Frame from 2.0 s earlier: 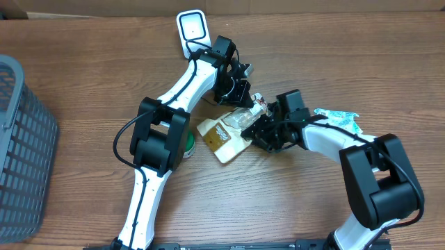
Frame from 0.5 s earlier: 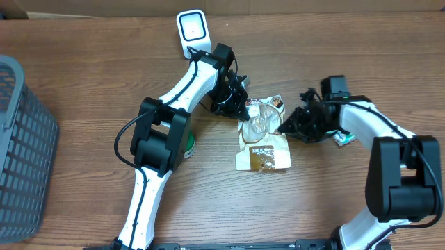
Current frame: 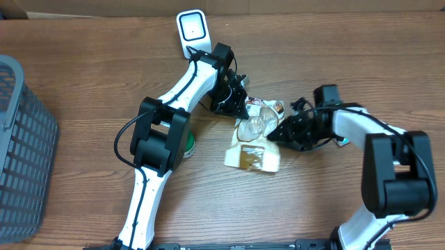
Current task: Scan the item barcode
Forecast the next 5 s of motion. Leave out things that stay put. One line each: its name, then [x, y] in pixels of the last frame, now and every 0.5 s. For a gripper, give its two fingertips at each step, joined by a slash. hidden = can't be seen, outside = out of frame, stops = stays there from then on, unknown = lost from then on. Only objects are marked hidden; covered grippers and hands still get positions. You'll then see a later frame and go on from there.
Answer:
beige and brown snack pouch: [257, 135] [243, 135] [247, 135] [251, 135] [250, 135] [249, 133] [256, 131] [264, 133] [254, 129] [245, 125] [237, 120]
robot's left gripper: [245, 117]/[245, 117] [246, 117]/[246, 117] [246, 117]/[246, 117] [245, 119]/[245, 119] [245, 119]/[245, 119] [245, 118]/[245, 118] [245, 118]/[245, 118] [225, 67]/[225, 67] [118, 38]/[128, 35] [70, 53]/[109, 41] [54, 54]/[99, 47]
robot's right gripper: [268, 140]/[274, 143] [253, 132]/[258, 136] [261, 128]/[266, 133] [266, 123]/[275, 132] [262, 139]/[277, 151] [245, 138]/[256, 148] [264, 142]/[264, 142] [272, 134]/[272, 134] [265, 118]/[265, 118] [249, 133]/[249, 133] [247, 132]/[247, 132]

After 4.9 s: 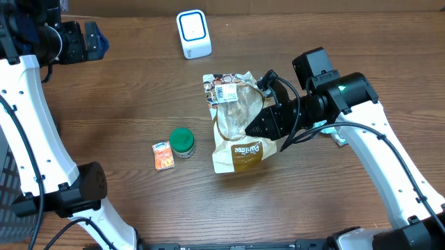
beige and brown snack pouch: [238, 122] [236, 116] [236, 96] [241, 36] hidden hidden [218, 19] hidden hidden hidden hidden
robot's right gripper: [248, 133]/[248, 133] [246, 130]/[246, 130] [245, 113]/[245, 113] [248, 35]/[248, 35] outside [226, 13]/[226, 13] [231, 24]/[231, 24] [231, 24]/[231, 24] [229, 18]/[229, 18] [262, 11]/[263, 11] [338, 57]/[338, 57]

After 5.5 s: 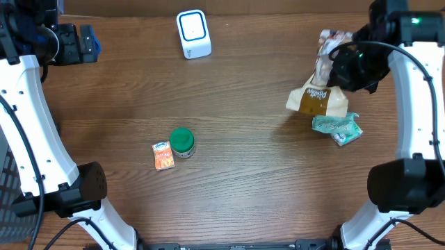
beige and brown snack pouch: [324, 75] [335, 102] [337, 117] [333, 117] [316, 99] [315, 103] [317, 99] stops
white jar with green lid: [182, 142] [182, 142] [182, 142] [182, 142] [182, 142] [182, 142] [182, 142] [182, 142] [183, 142] [190, 142] [213, 135]
robot's right gripper: [329, 85]/[330, 85] [337, 111]/[337, 111] [337, 121]/[348, 127] [336, 123]/[355, 135] [348, 97]/[373, 111] [278, 87]/[301, 91] [183, 118]/[211, 104] [167, 130]/[194, 112] [166, 145]/[192, 127] [176, 146]/[194, 135] [211, 128]/[230, 122]

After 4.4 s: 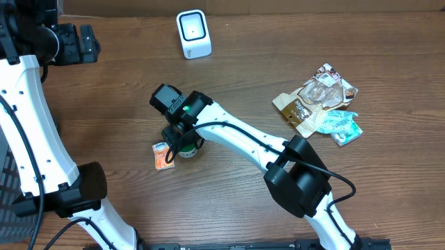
white jar with green lid: [186, 143] [209, 138] [227, 127] [237, 120] [239, 118] [239, 118] [239, 118] [239, 118] [239, 118] [239, 116] [238, 112]
robot's right gripper: [175, 146]/[193, 134] [201, 136]/[220, 128] [226, 116]/[246, 116] [228, 113]/[249, 113] [227, 112]/[258, 103] [231, 113]/[255, 93] [230, 127]/[250, 105] [228, 126]/[247, 105] [230, 129]/[248, 108] [233, 125]/[248, 111] [229, 112]/[249, 109]

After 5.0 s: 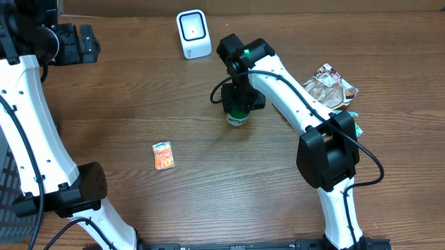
white jar with green lid: [238, 112] [235, 112] [232, 112] [234, 102] [243, 75] [252, 49] hidden hidden hidden [188, 6] [191, 11]
robot's right gripper: [229, 112]/[249, 109] [228, 111]/[247, 113] [228, 111]/[247, 112] [218, 103]/[235, 103] [248, 58]/[256, 57] [258, 52]/[262, 51] [251, 59]/[257, 57] [214, 54]/[233, 44] [207, 32]/[223, 19] outside [194, 29]/[200, 15]

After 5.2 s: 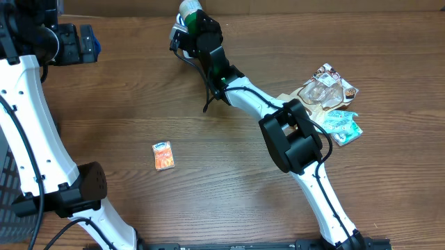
white jar with green lid: [193, 15] [197, 13] hidden hidden [293, 136] [273, 131] [239, 123] [205, 115] [227, 119] [262, 126] [295, 133]
robot's right gripper: [194, 28]/[200, 14] [198, 29]/[204, 15] [217, 6]/outside [262, 94]/[281, 92] [271, 141]/[290, 141] [296, 132]/[317, 138] [275, 113]/[296, 118] [205, 109]/[222, 109] [176, 138]/[192, 135] [246, 123]/[265, 122] [294, 132]/[316, 135]

